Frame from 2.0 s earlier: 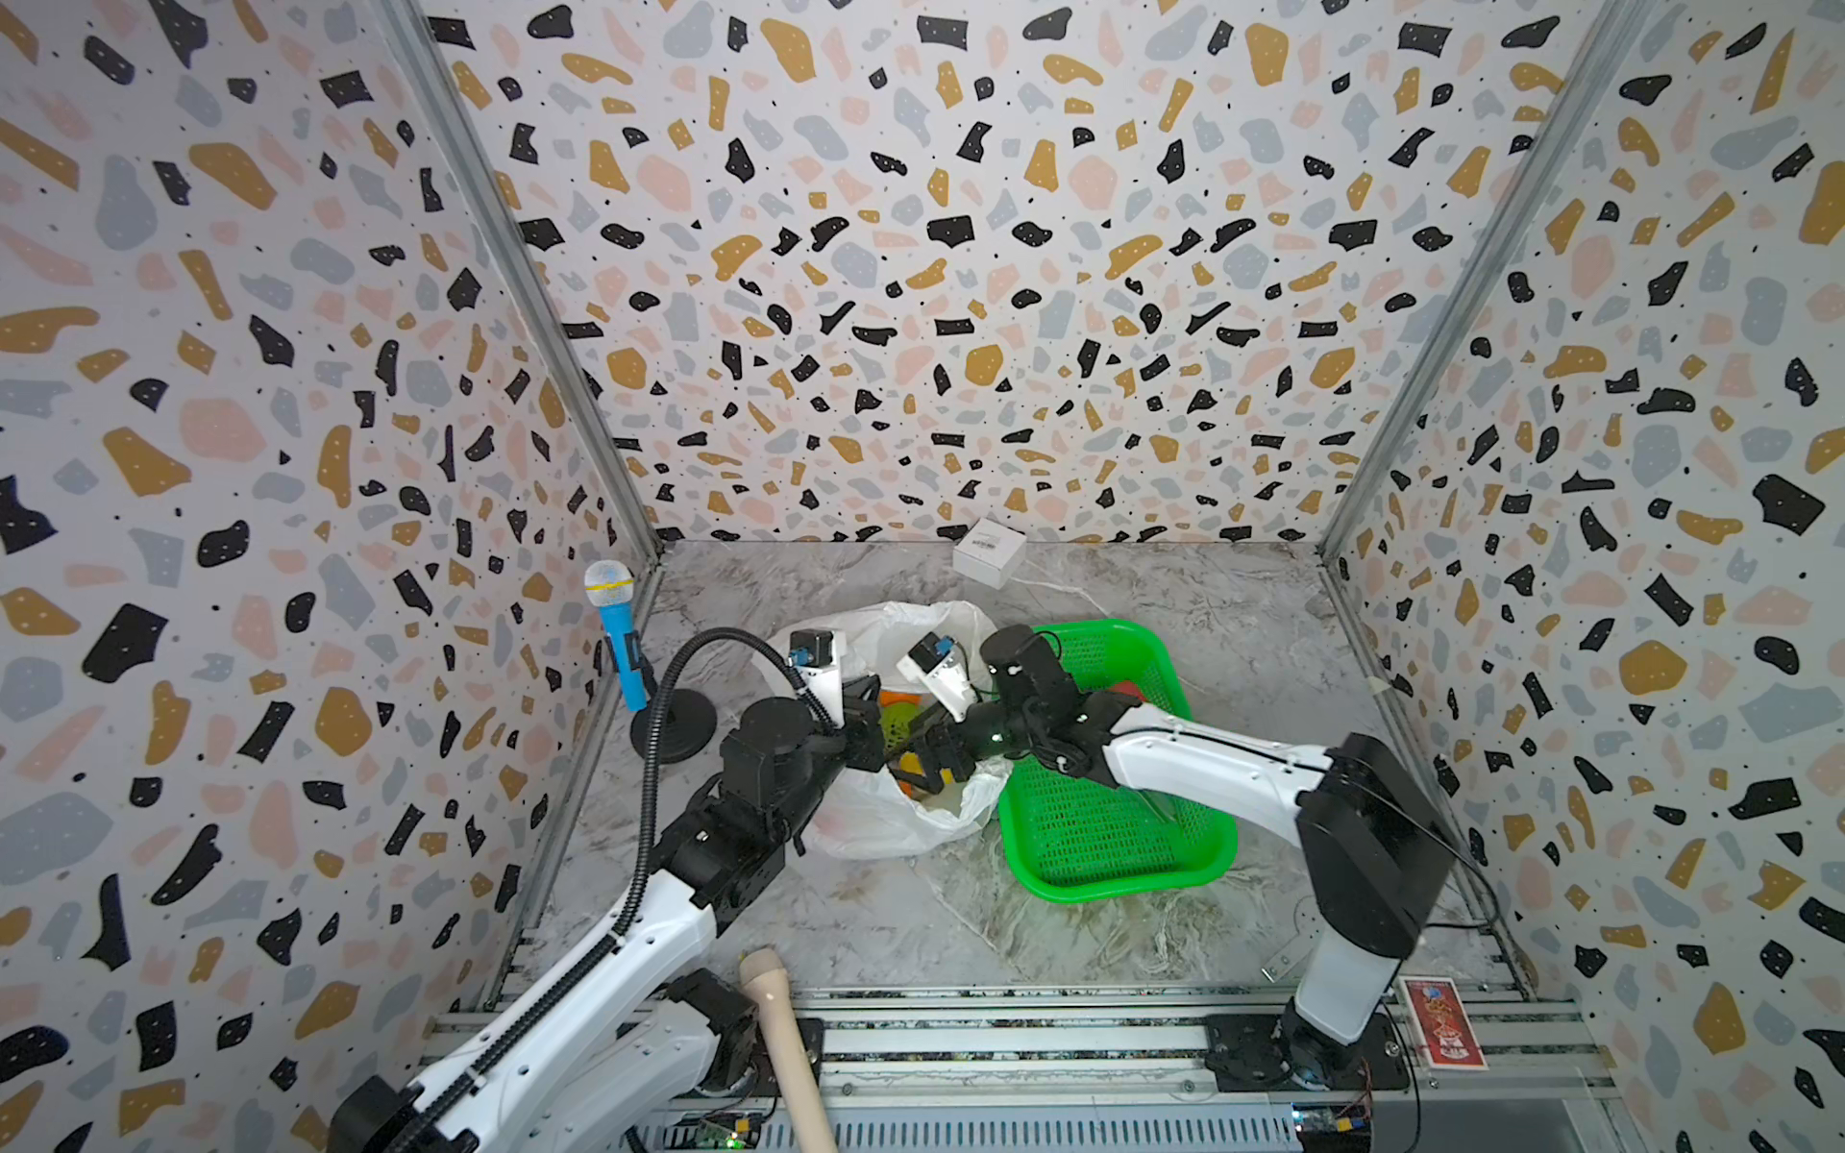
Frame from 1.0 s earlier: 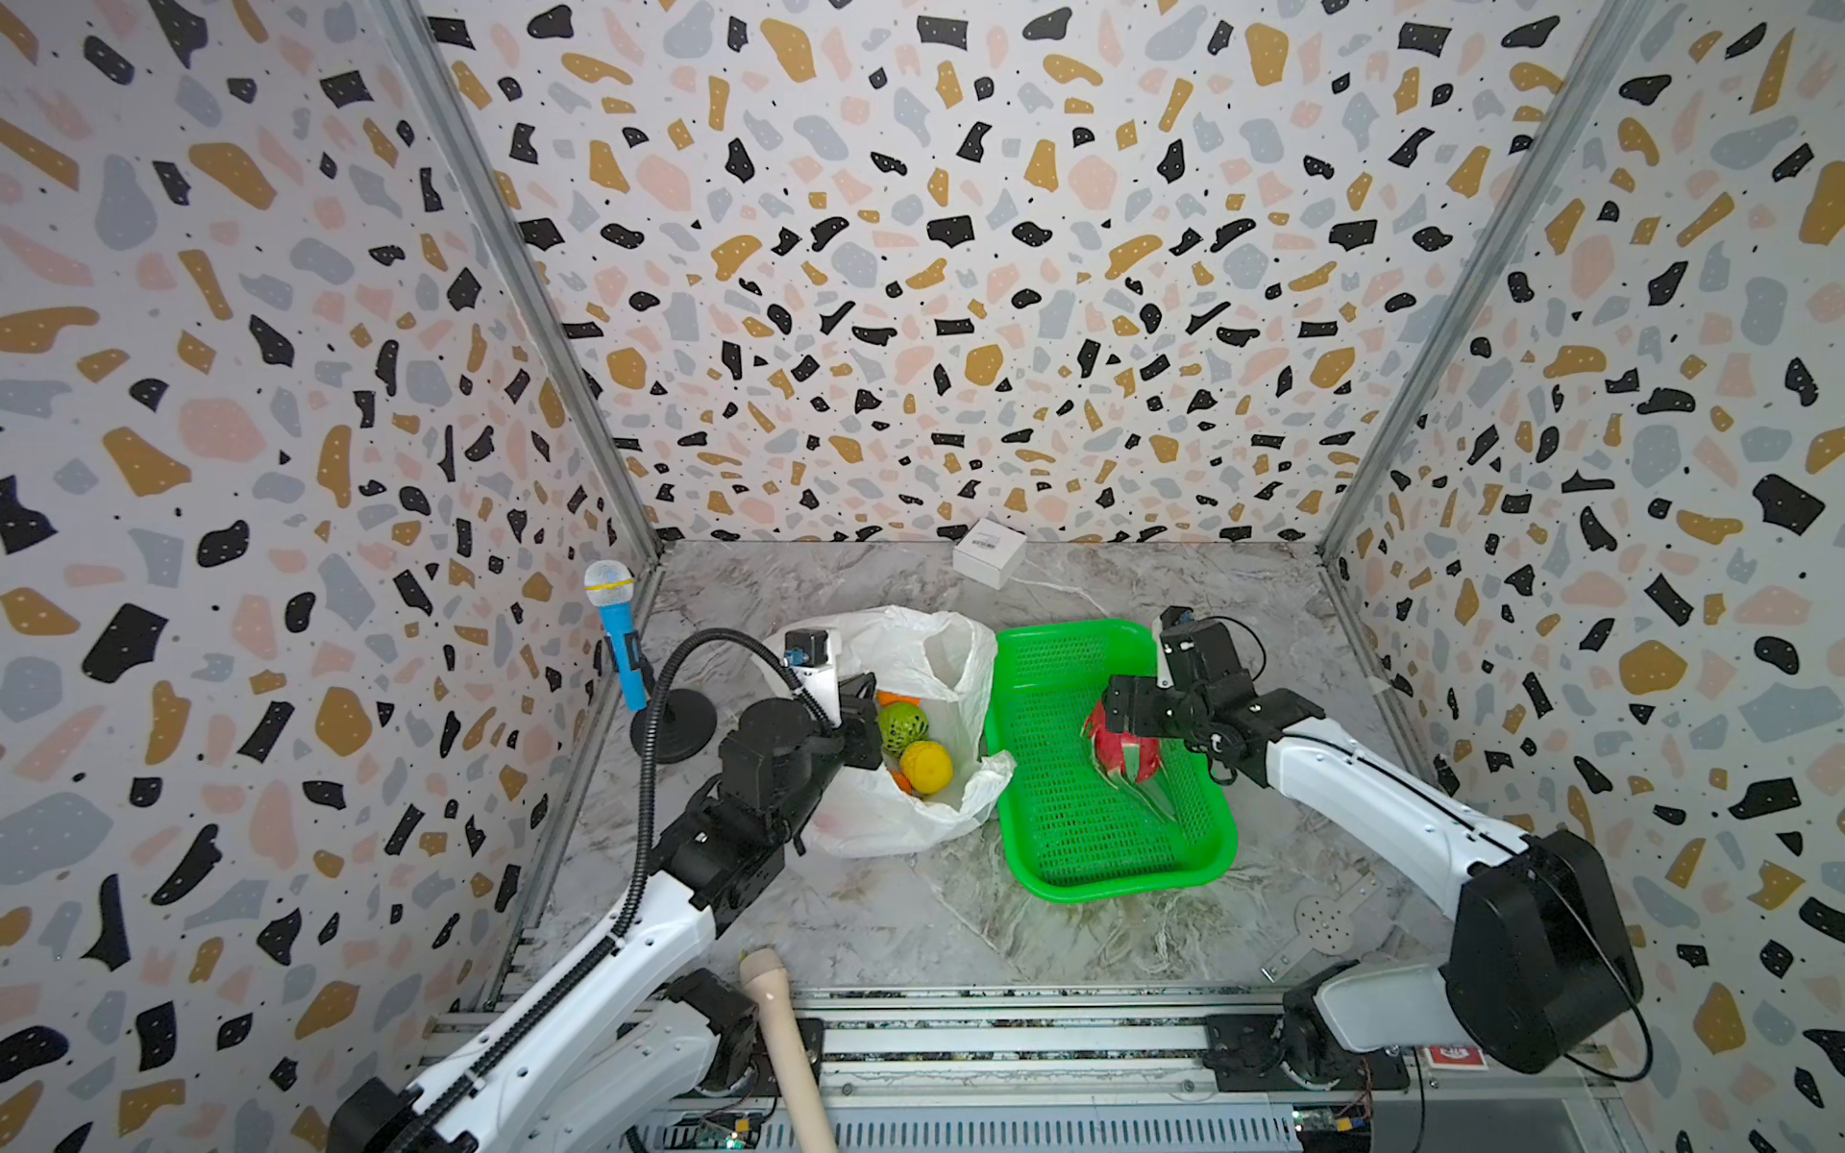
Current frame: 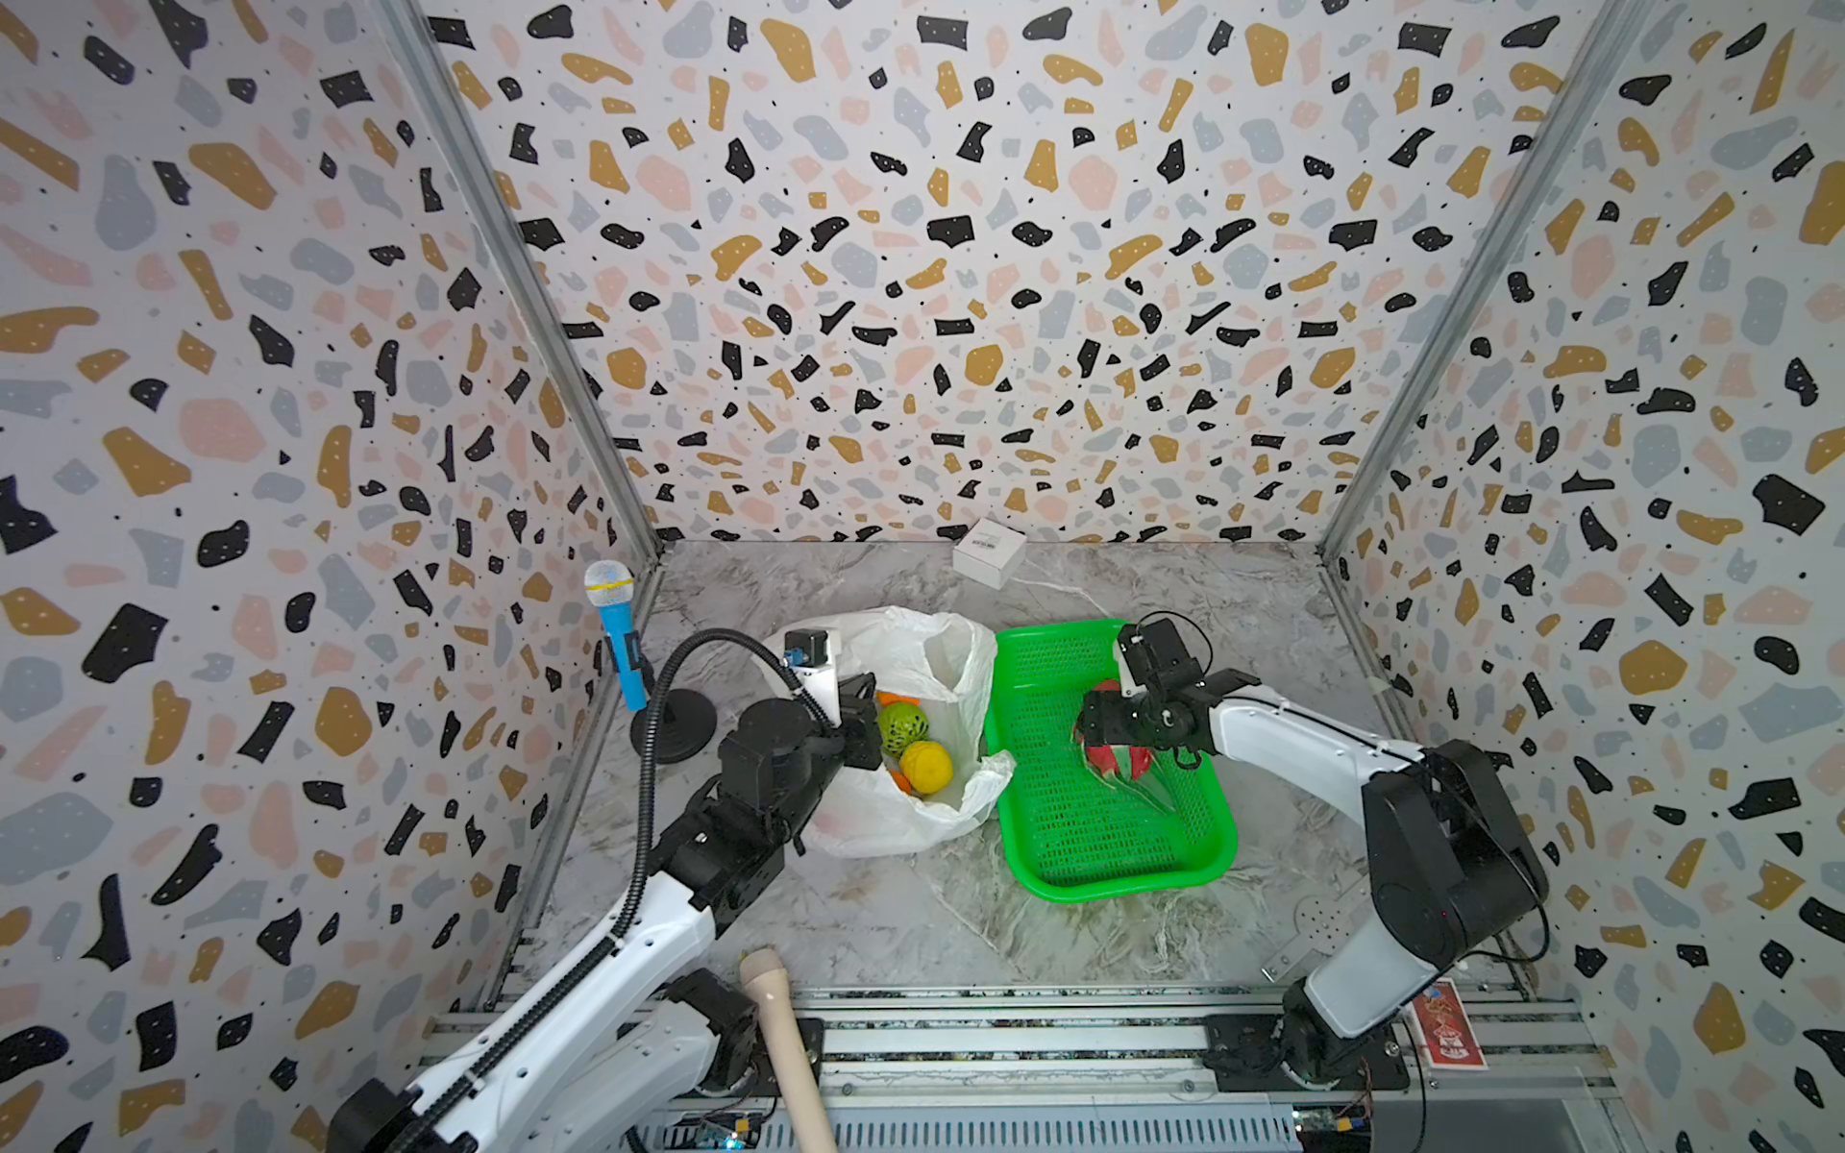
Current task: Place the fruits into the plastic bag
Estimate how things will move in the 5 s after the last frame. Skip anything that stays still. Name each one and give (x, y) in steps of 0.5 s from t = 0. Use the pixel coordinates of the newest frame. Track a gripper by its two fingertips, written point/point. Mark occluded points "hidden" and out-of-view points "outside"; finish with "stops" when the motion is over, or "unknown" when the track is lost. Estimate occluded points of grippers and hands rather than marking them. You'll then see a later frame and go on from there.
white plastic bag: (891, 732) (891, 732) (882, 735) (873, 732) (862, 732) (856, 724) stops
green plastic basket: (1107, 761) (1107, 761) (1107, 761) (1067, 761) (1046, 773) stops
red dragon fruit: (1118, 738) (1107, 709) (974, 718) (911, 729) (917, 672) (887, 653) (878, 683) (876, 700) hidden hidden hidden
robot's left gripper: (873, 676)/(873, 676) (875, 676)/(875, 676) (880, 680)/(880, 680) (884, 686)/(884, 686) (884, 693)/(884, 693) (862, 682)/(862, 682) (855, 682)/(855, 682) (855, 683)/(855, 683) (834, 682)/(834, 682) stops
robot's right gripper: (1084, 724)/(1139, 724) (1076, 704)/(1131, 701) (954, 737)/(993, 700) (887, 751)/(918, 717) (886, 674)/(922, 649) (843, 639)/(882, 628) (844, 658)/(878, 677) (818, 670)/(851, 693) (817, 674)/(863, 681) (893, 716)/(940, 717) (952, 732)/(1008, 731)

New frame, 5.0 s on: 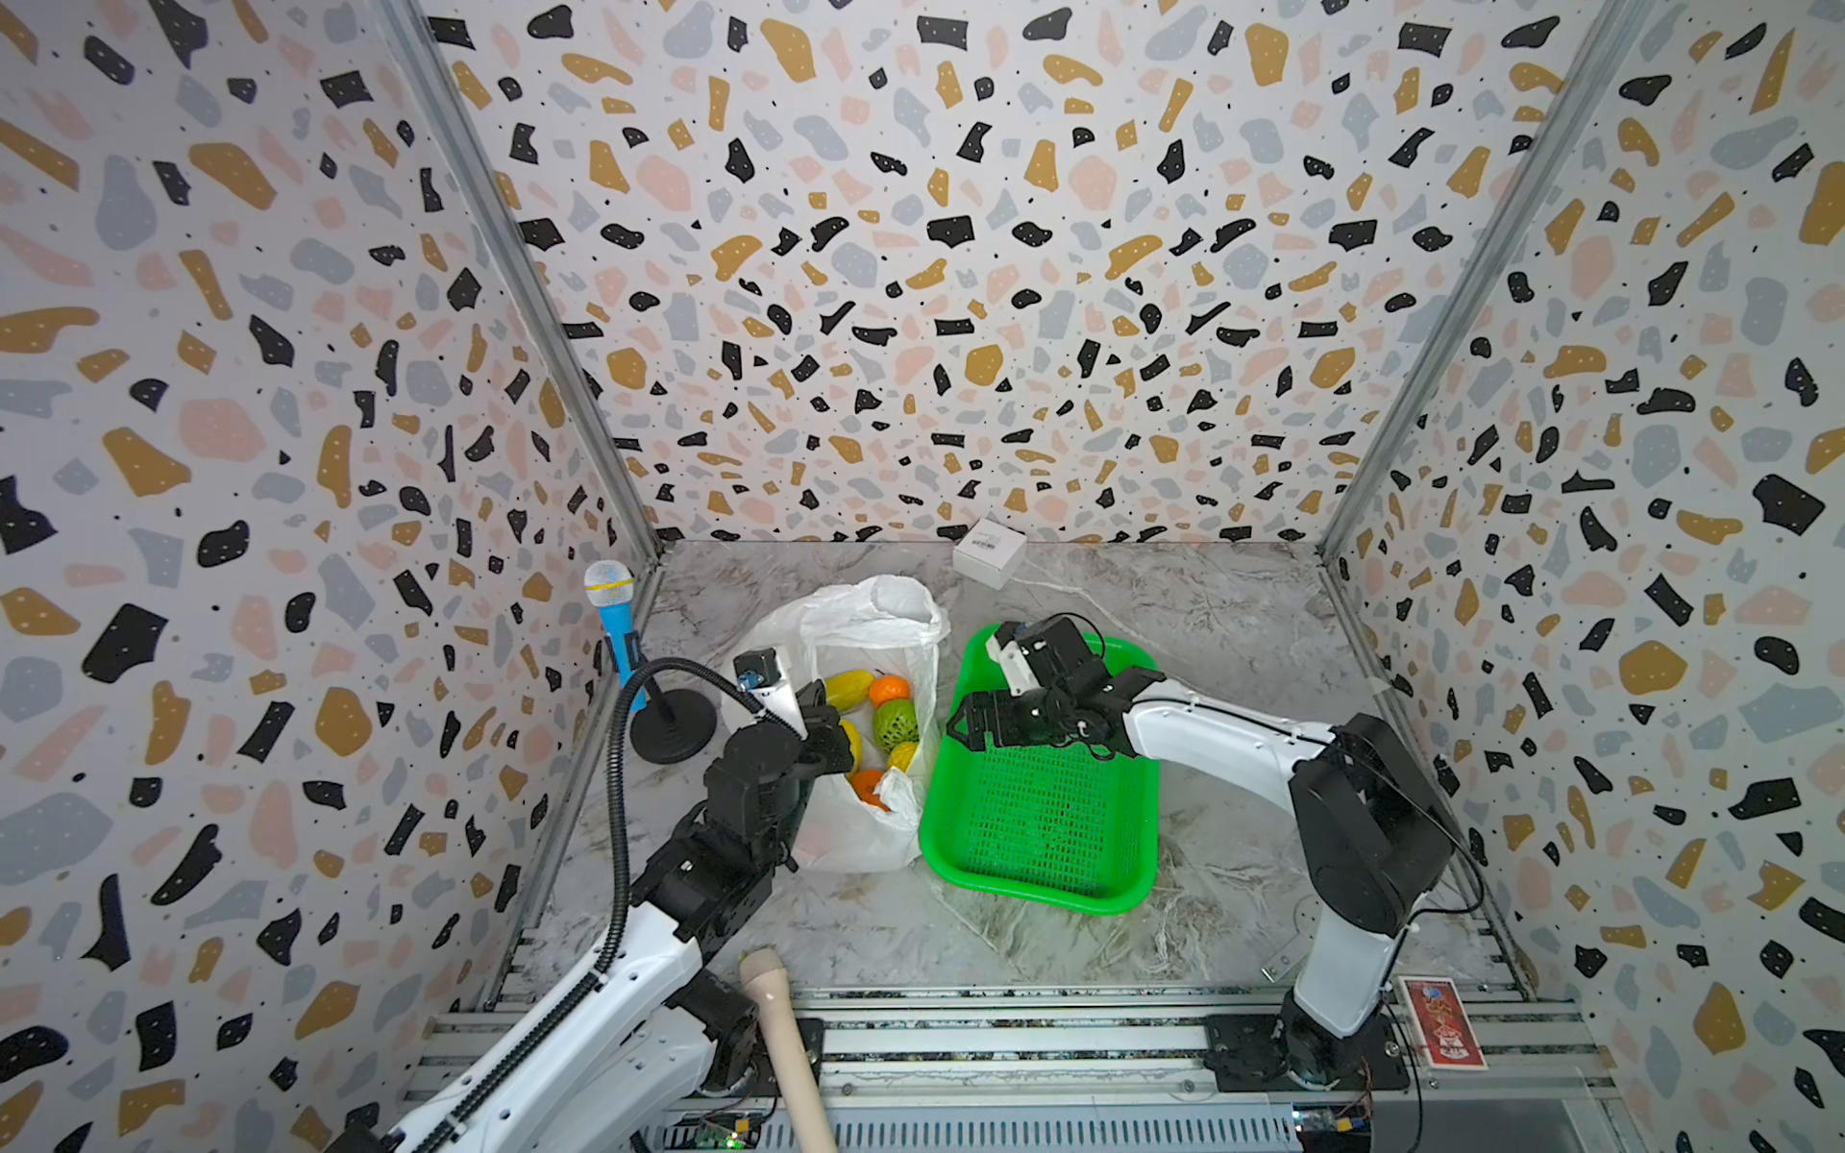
white plastic bag: (848, 724) (845, 724) (839, 729) (839, 729) (839, 729) (839, 729) (843, 723) (852, 711) (903, 687) (901, 701) (915, 691)
green plastic basket: (1044, 773) (1044, 773) (1029, 747) (1026, 747) (1026, 747) (1026, 747) (1031, 746) (1040, 744) (1053, 744) (1065, 741) (1075, 738)
long yellow fruit: (848, 689) (848, 689) (845, 689) (845, 689) (845, 689) (845, 689) (844, 685) (842, 676) (892, 662) hidden (913, 657)
robot's left gripper: (822, 682)/(822, 682) (821, 682)/(821, 682) (819, 681)/(819, 681) (820, 684)/(820, 684) (820, 684)/(820, 684) (820, 684)/(820, 684) (819, 684)/(819, 684) (828, 675)/(828, 675) (862, 626)/(862, 626) (858, 644)/(858, 644) (878, 641)/(878, 641)
robot's right gripper: (946, 730)/(1003, 726) (903, 705)/(952, 686) (892, 718)/(923, 705) (889, 707)/(923, 690) (879, 700)/(913, 683) (874, 714)/(903, 700) (884, 700)/(888, 699) (924, 673)/(925, 672) (964, 640)/(966, 640) (986, 624)/(987, 623) (1002, 607)/(1003, 606)

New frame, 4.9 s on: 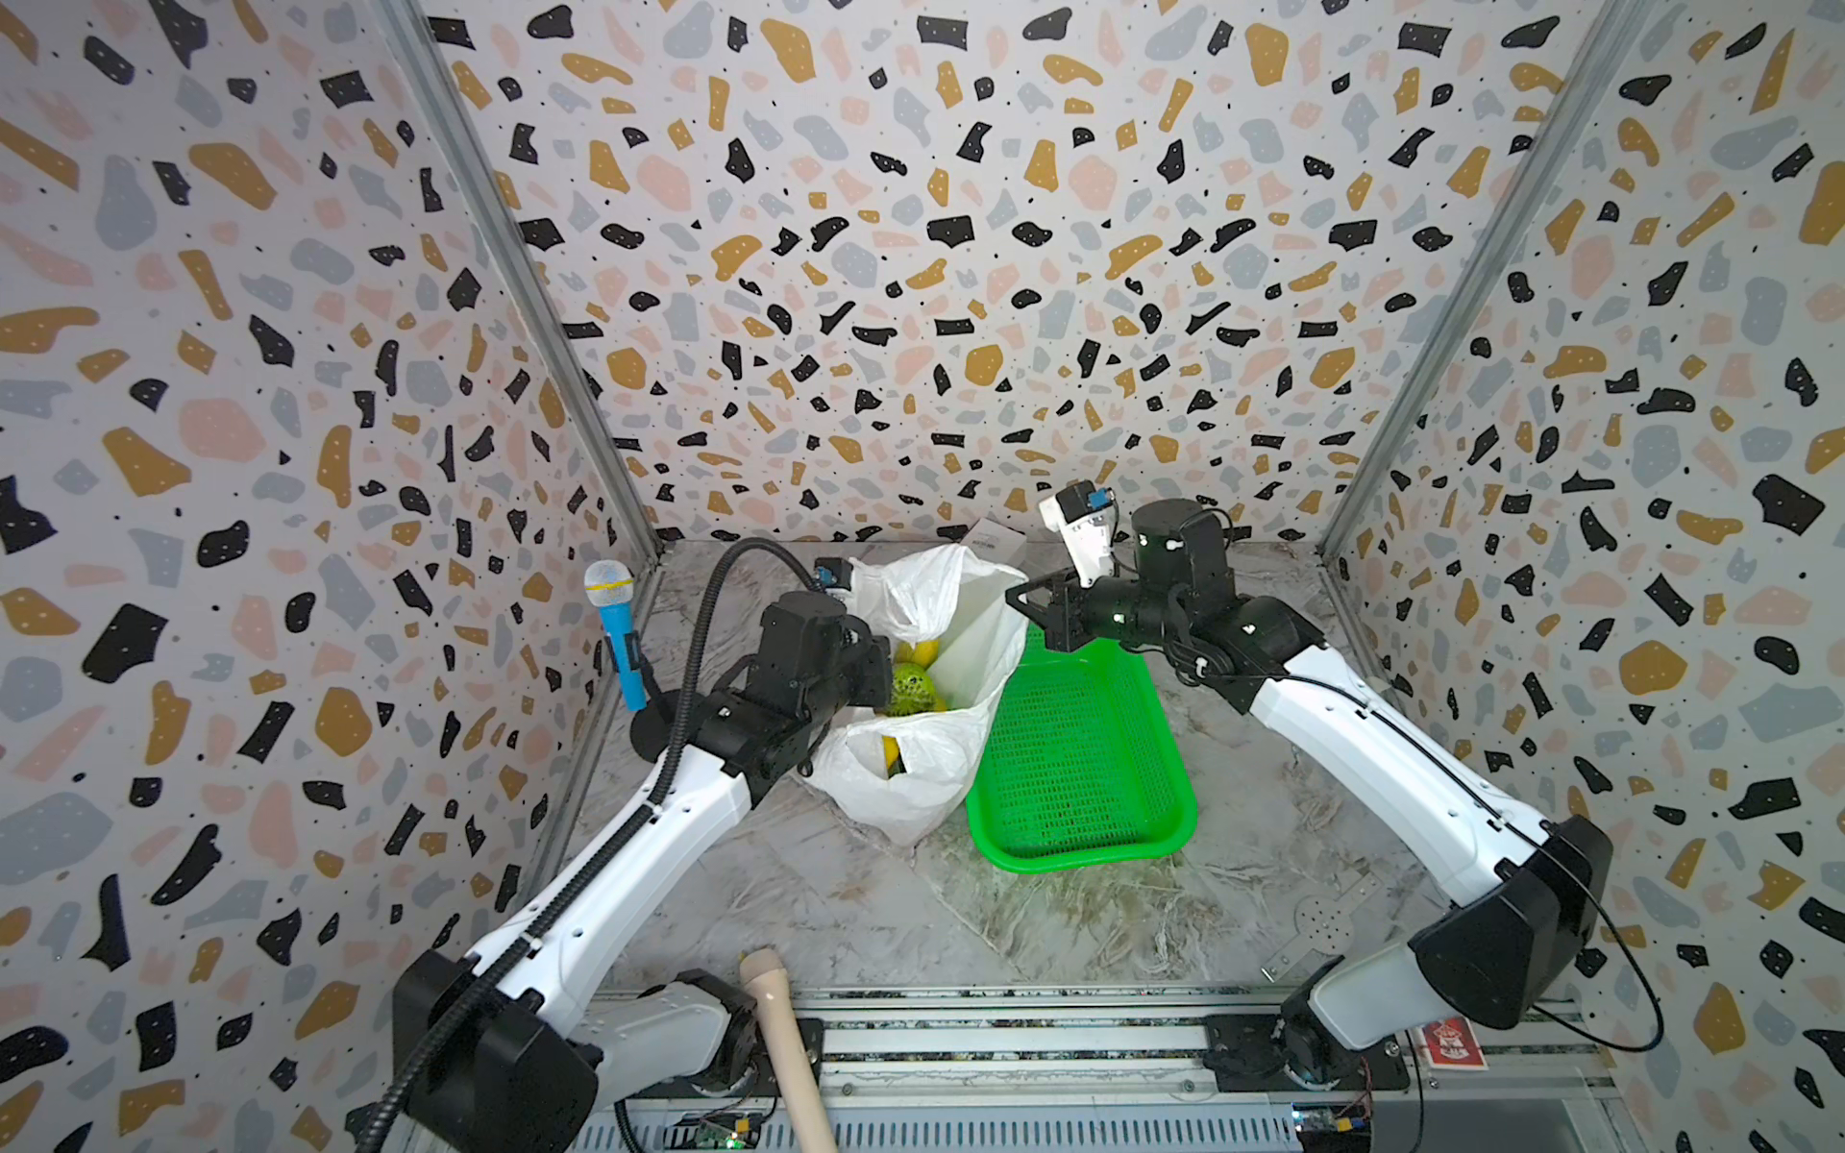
white plastic bag: (914, 692) (921, 688) (924, 686) (917, 689) (903, 697) (890, 705) (902, 720) (913, 725) (921, 738) (920, 766) (920, 770)
robot's left gripper: (878, 642)/(878, 642) (874, 639)/(874, 639) (871, 642)/(871, 642) (870, 642)/(870, 642) (867, 643)/(867, 643) (841, 571)/(841, 571) (862, 623)/(862, 623) (805, 599)/(880, 587) (728, 675)/(806, 647) (728, 695)/(802, 664) (669, 724)/(743, 680)
robot's right gripper: (1006, 597)/(1007, 597) (983, 677)/(1020, 664) (1006, 773)/(1045, 736) (937, 822)/(970, 780) (931, 775)/(932, 774) (919, 726)/(919, 725) (957, 680)/(957, 680) (993, 700)/(994, 699) (1014, 709)/(1015, 709) (998, 735)/(1002, 733) (1033, 697)/(1071, 681)

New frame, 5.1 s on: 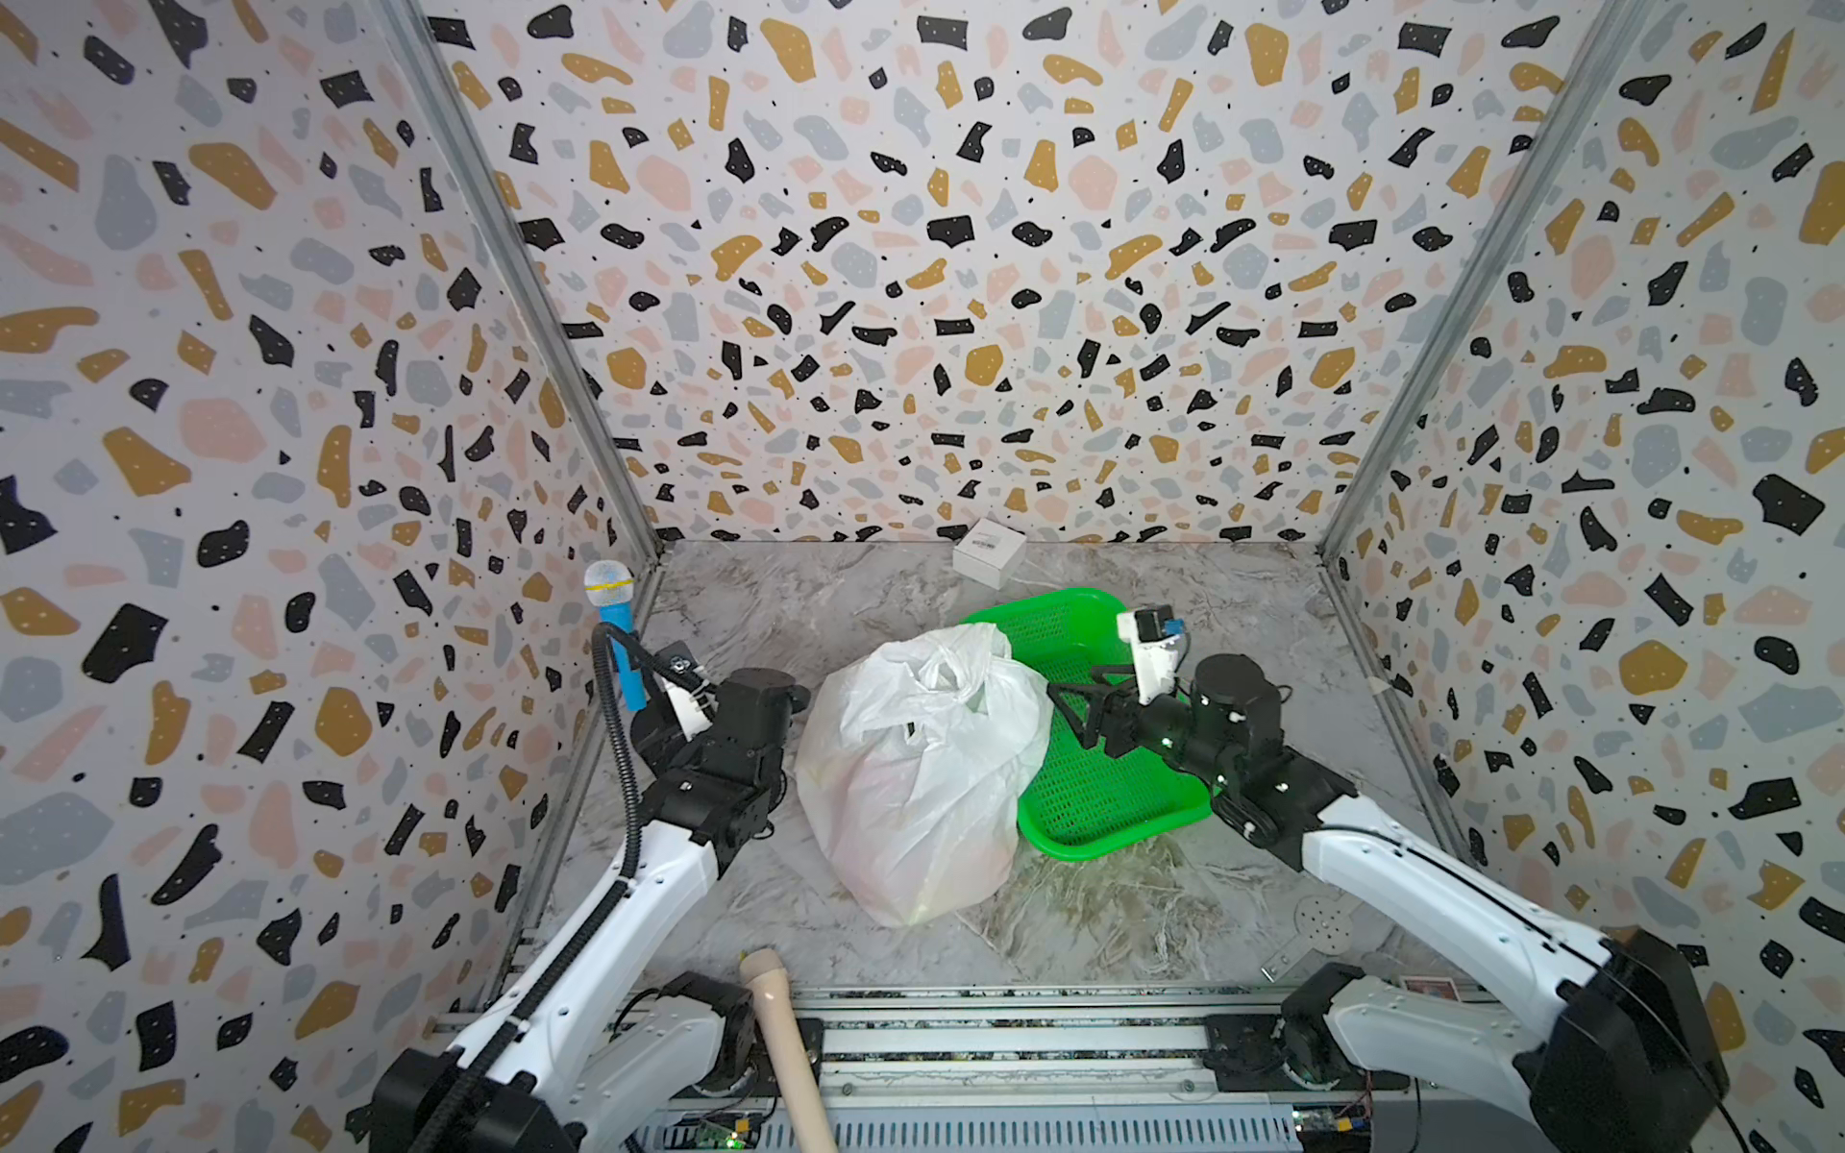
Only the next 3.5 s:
robot's left gripper: (666, 729)/(739, 684) (642, 753)/(709, 706) (663, 744)/(729, 711) (702, 693)/(773, 684) (694, 708)/(768, 701) (682, 718)/(757, 702) stops
robot's right gripper: (1051, 686)/(1091, 671) (1241, 719)/(1317, 741) (1249, 710)/(1326, 736) (1212, 705)/(1286, 703) (1203, 706)/(1275, 700) stops

